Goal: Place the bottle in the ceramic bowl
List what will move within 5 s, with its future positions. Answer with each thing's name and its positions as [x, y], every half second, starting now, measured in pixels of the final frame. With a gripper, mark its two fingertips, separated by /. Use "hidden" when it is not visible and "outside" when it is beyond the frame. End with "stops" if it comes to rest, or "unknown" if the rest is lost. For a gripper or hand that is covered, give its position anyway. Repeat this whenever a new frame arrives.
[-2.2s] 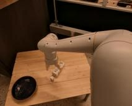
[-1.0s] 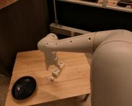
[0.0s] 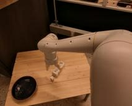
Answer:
robot's right gripper: [46, 69]/[59, 67] [45, 69]/[58, 66] [45, 72]/[55, 64] [47, 74]/[51, 63] [47, 74]/[49, 62] [46, 78]/[41, 66] [47, 78]/[38, 69] [48, 78]/[38, 69] [56, 73]/[46, 65] [60, 70]/[50, 63] [61, 67]/[51, 61]

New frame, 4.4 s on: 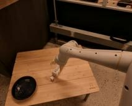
clear plastic bottle with white cap: [58, 71] [57, 71] [57, 71] [56, 71] [55, 71] [52, 70] [45, 68] [34, 66] [28, 66] [26, 69] [30, 68]
robot's right gripper: [60, 70]/[50, 63] [60, 68]/[50, 62] [62, 66]/[53, 61] [60, 69]/[51, 64] [60, 70]/[50, 66] [53, 69]/[51, 68] [45, 65]/[45, 65] [34, 62]/[33, 62] [26, 66]/[26, 65] [24, 69]/[23, 69] [28, 68]/[27, 68]

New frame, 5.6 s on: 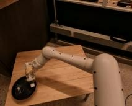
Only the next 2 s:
clear plastic bottle with white cap: [30, 73] [27, 75] [26, 78] [25, 80] [24, 82]
robot's right gripper: [28, 73]/[27, 73] [25, 75]/[23, 76] [27, 75]/[18, 79] [29, 75]/[15, 79] [29, 75]/[16, 79]

